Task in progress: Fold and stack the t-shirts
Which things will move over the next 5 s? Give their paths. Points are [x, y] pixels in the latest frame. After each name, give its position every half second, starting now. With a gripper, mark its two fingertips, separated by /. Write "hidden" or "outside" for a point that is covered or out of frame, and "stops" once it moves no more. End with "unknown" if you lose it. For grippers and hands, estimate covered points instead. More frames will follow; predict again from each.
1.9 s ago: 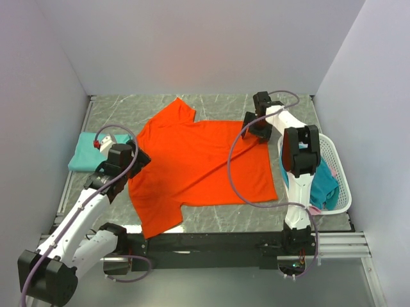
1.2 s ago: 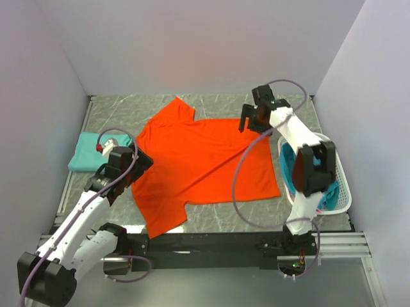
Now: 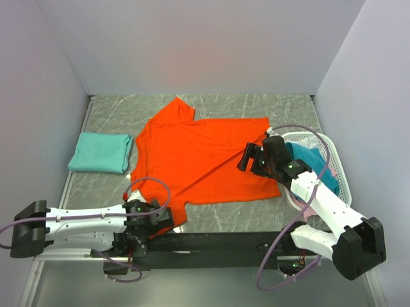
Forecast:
orange t-shirt: [197, 162] [197, 162] [197, 162] [197, 161] [197, 161] [197, 161] [197, 161] [197, 162] [197, 162] [197, 158] [199, 153]
robot's left gripper: [147, 234]/[165, 222] [153, 231]/[157, 228] [158, 224]/[158, 224] [160, 216]/[160, 216] [158, 216]/[158, 216] [157, 215]/[157, 215] [154, 214]/[154, 214] [154, 214]/[154, 214] [154, 210]/[154, 210] [156, 184]/[156, 184] [157, 169]/[157, 169]
robot's right gripper: [238, 166]/[256, 170] [237, 168]/[255, 173] [245, 173]/[264, 180] [255, 189]/[271, 199] [259, 188]/[271, 197] [261, 189]/[273, 198] [266, 193]/[266, 193] [269, 196]/[269, 196] [268, 196]/[268, 196] [265, 178]/[265, 178] [264, 165]/[264, 165]

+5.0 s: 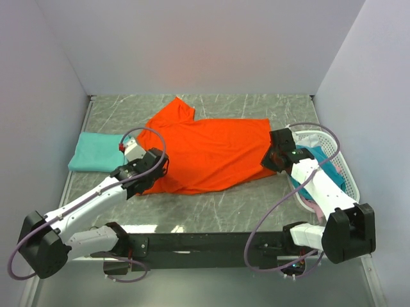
robot's left gripper: [157, 168]/[157, 168] [156, 157]/[156, 157] [153, 149]/[153, 149] [156, 144]/[156, 144] [154, 143]/[154, 143] [154, 142]/[156, 141] [146, 148]/[162, 135] [147, 166]/[163, 153] [155, 163]/[170, 150] [158, 162]/[174, 150] [167, 164]/[175, 158]
robot's right gripper: [264, 165]/[264, 165] [266, 159]/[266, 159] [265, 156]/[265, 156] [264, 153]/[264, 153] [263, 152]/[263, 152] [261, 146]/[264, 148] [254, 141]/[266, 146] [237, 149]/[253, 153] [238, 147]/[253, 152] [243, 140]/[258, 146] [254, 147]/[269, 154]

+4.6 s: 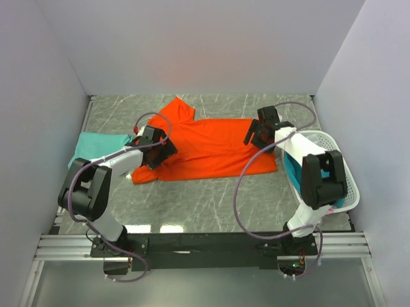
robot's left gripper: [160, 164]/[176, 152] [169, 162]/[173, 159] [173, 151]/[173, 151] [177, 146]/[183, 144] [164, 151]/[184, 146] [161, 157]/[179, 150] [164, 151]/[182, 143] [170, 136]/[188, 130] [171, 130]/[189, 125] [152, 140]/[170, 132] [149, 149]/[167, 140]
robot's right gripper: [247, 144]/[262, 151] [255, 148]/[270, 155] [257, 150]/[273, 157] [259, 152]/[275, 159] [259, 156]/[275, 163] [258, 157]/[274, 164] [257, 159]/[273, 165] [258, 158]/[274, 165] [257, 158]/[273, 164] [240, 145]/[255, 150] [235, 137]/[248, 143]

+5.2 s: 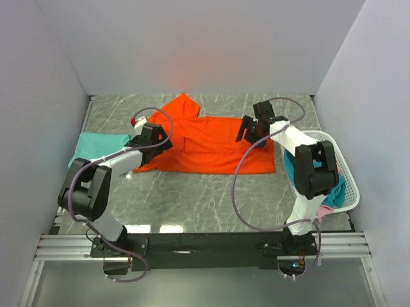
orange t-shirt: [202, 141] [202, 141] [200, 141] [200, 141] [200, 148] [198, 164] [200, 173] [199, 180] [198, 185] stops
robot's left gripper: [150, 153]/[168, 143] [148, 160]/[165, 150] [143, 162]/[160, 152] [149, 155]/[166, 145] [148, 165]/[165, 154] [146, 186]/[160, 171] [151, 192]/[164, 176] [150, 200]/[162, 182] [144, 209]/[155, 189] [141, 203]/[154, 184] [153, 152]/[171, 137]
robot's right gripper: [236, 141]/[250, 147] [233, 144]/[247, 149] [237, 137]/[251, 142] [235, 149]/[250, 154] [236, 161]/[250, 166] [236, 179]/[250, 185] [237, 194]/[252, 200] [241, 201]/[256, 208] [241, 203]/[256, 209] [240, 197]/[256, 204] [242, 165]/[262, 172]

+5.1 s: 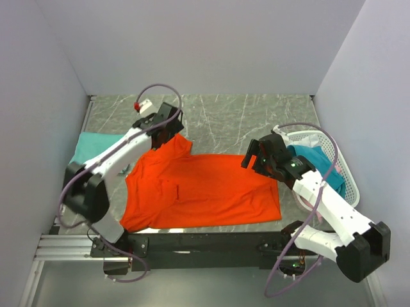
robot's left gripper: [158, 142]/[175, 128] [166, 129]/[180, 120] [168, 133]/[177, 128] [171, 133]/[173, 132] [170, 139]/[170, 139] [164, 146]/[164, 146] [160, 149]/[160, 149] [159, 152]/[159, 152] [159, 152]/[159, 152] [158, 152]/[158, 152] [157, 155]/[157, 155]
robot's right gripper: [243, 163]/[262, 170] [244, 165]/[264, 171] [245, 169]/[265, 175] [245, 172]/[265, 178] [248, 170]/[268, 177] [250, 162]/[270, 169] [246, 150]/[263, 157] [252, 151]/[267, 157] [253, 153]/[266, 159] [260, 158]/[262, 159] [262, 158]/[262, 158]

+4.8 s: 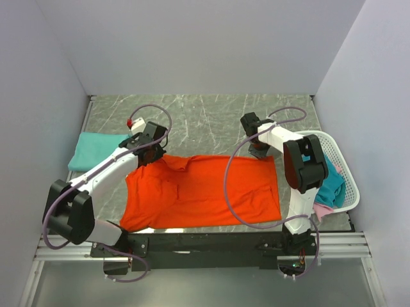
orange t-shirt: [201, 191] [201, 193] [201, 194] [201, 197] [202, 199] [202, 199] [202, 200] stops
robot's left gripper: [157, 154]/[157, 154] [155, 159]/[155, 159] [149, 165]/[149, 165] [143, 180]/[143, 180] [143, 193]/[143, 193] [146, 199]/[146, 199] [156, 200]/[156, 200] [152, 209]/[152, 209] [152, 214]/[152, 214] [144, 222]/[160, 209] [142, 204]/[160, 188]
robot's right gripper: [261, 158]/[261, 158] [262, 160]/[262, 160] [264, 158]/[264, 158] [262, 159]/[262, 159] [263, 163]/[263, 163] [264, 165]/[264, 165] [264, 165]/[264, 165] [265, 166]/[265, 166] [268, 180]/[270, 180] [250, 168]/[263, 173] [198, 194]/[210, 191]

